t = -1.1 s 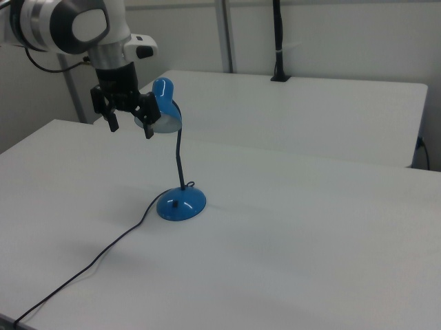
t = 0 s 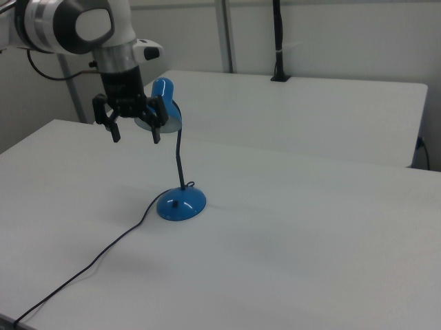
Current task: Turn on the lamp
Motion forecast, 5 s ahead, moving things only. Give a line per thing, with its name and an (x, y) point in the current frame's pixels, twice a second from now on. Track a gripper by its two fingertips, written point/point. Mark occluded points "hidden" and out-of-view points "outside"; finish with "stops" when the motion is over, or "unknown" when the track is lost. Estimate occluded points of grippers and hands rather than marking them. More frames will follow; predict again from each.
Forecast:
gripper: (156, 141)/(120, 140) (178, 170)/(149, 171) (179, 187)/(178, 187) (177, 193)/(177, 193) (176, 198)/(175, 198) stops

